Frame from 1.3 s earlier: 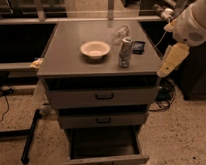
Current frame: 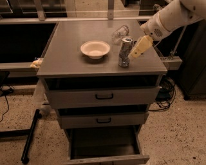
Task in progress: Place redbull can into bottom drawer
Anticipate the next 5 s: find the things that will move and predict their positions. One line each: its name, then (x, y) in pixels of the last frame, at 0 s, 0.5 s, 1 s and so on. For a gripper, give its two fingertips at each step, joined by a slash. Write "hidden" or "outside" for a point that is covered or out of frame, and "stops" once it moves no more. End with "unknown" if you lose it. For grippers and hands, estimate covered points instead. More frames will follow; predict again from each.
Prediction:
silver Red Bull can: (126, 52) (126, 52) (126, 52) (129, 55) (140, 62) (148, 67) (148, 82) (148, 105) (146, 128) (141, 131) (137, 134)
robot gripper with yellow fingers: (130, 58)/(127, 41) (123, 58)/(122, 41) (120, 58)/(119, 45) (122, 58)/(122, 49) (133, 65)/(132, 55) (141, 69)/(139, 58) (141, 85)/(141, 73) (140, 108)/(142, 96) (139, 130)/(140, 118) (135, 134)/(136, 122) (131, 137)/(133, 125)

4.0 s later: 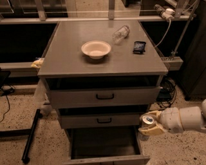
silver Red Bull can: (146, 128) (141, 131) (137, 134) (133, 136) (132, 136) (129, 136) (126, 136) (124, 137) (123, 139) (122, 140) (121, 140)
robot gripper with yellow fingers: (139, 130)/(140, 118) (135, 134)/(136, 122) (131, 137)/(133, 125) (128, 139)/(129, 128) (127, 140)/(128, 128) (124, 140)/(125, 129) (121, 140)/(122, 130) (119, 142)/(120, 131) (119, 143)/(119, 133) (118, 143)/(118, 134) (117, 144)/(117, 134)

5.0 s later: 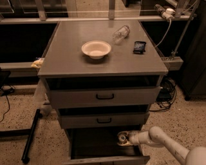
robot gripper with yellow fingers: (117, 144)/(117, 134) (118, 145)/(118, 136) (118, 146)/(118, 137) (119, 148)/(119, 139) (119, 148)/(119, 139) (119, 147)/(119, 138) (119, 151)/(121, 134) (120, 154)/(122, 129) (121, 154)/(124, 127) (122, 153)/(127, 126) (123, 153)/(128, 126)

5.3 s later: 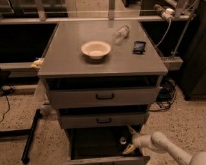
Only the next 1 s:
robot gripper with yellow fingers: (123, 153)/(128, 126) (127, 152)/(133, 126) (135, 152)/(141, 125)

